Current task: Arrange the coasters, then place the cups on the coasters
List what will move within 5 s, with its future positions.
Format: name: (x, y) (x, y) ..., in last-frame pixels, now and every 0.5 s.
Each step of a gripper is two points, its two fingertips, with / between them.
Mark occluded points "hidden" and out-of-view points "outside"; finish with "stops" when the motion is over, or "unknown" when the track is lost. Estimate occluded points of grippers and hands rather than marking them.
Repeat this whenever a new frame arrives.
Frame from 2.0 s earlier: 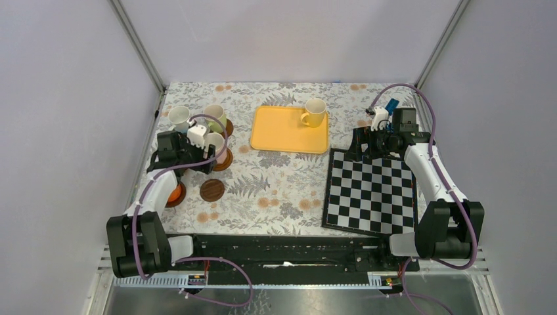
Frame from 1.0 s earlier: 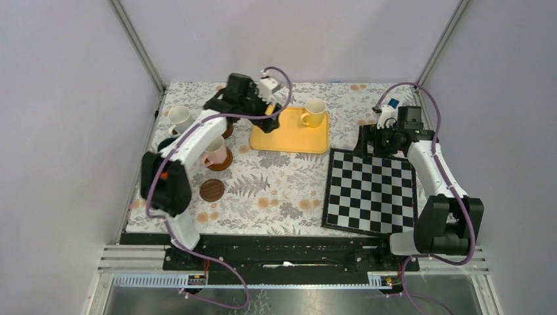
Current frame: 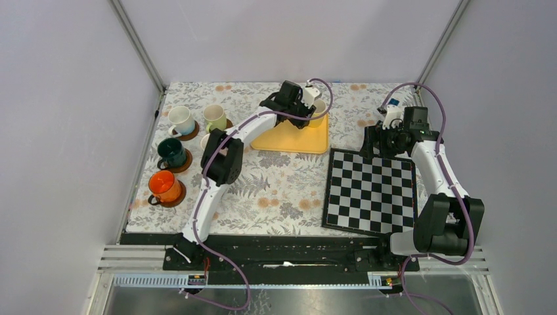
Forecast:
yellow mug: (315, 112) (315, 112) (299, 112) (282, 124) (241, 158) (221, 175) (212, 182) (211, 181) stops
robot's left gripper: (303, 118)/(308, 123) (304, 118)/(306, 120) (292, 121)/(294, 122) (273, 129)/(275, 131) (232, 170)/(234, 172) (211, 184)/(213, 186) (201, 190)/(204, 192) (202, 188)/(204, 190) (199, 190)/(201, 192) (196, 195)/(201, 203) (191, 193)/(202, 207)

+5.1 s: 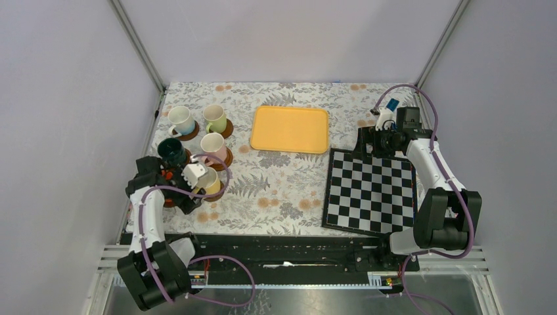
yellow rectangular tray: (290, 129) (290, 129) (290, 129) (290, 129) (290, 129) (290, 129) (290, 129) (288, 136) (285, 146) (278, 157) (272, 163)
robot's left gripper: (188, 187)/(201, 204) (179, 166)/(195, 184) (193, 146)/(210, 162) (229, 128)/(248, 140) (258, 120)/(275, 132) (281, 133)/(290, 144) (284, 147)/(288, 154) (289, 154)/(289, 155) (309, 159)/(309, 159) (307, 165)/(308, 165) (299, 167)/(300, 167)
robot's right gripper: (351, 156)/(371, 153) (351, 156)/(370, 153) (348, 153)/(366, 150) (341, 148)/(359, 143) (332, 149)/(349, 143) (335, 148)/(353, 141) (342, 146)/(361, 140) (345, 144)/(364, 138) (349, 142)/(369, 137) (354, 141)/(375, 136) (354, 142)/(375, 137)

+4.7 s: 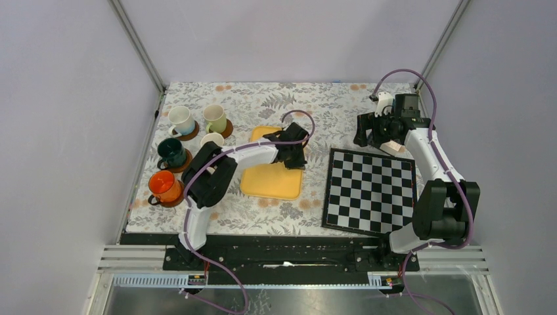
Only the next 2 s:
robot's left gripper: (303, 167)/(304, 167) (290, 164)/(303, 161) (289, 131)/(313, 134) (205, 85)/(229, 83) (177, 117)/(200, 112)
robot's right gripper: (354, 141)/(375, 136) (354, 143)/(375, 138) (353, 142)/(373, 137) (343, 124)/(363, 117) (343, 127)/(363, 122)

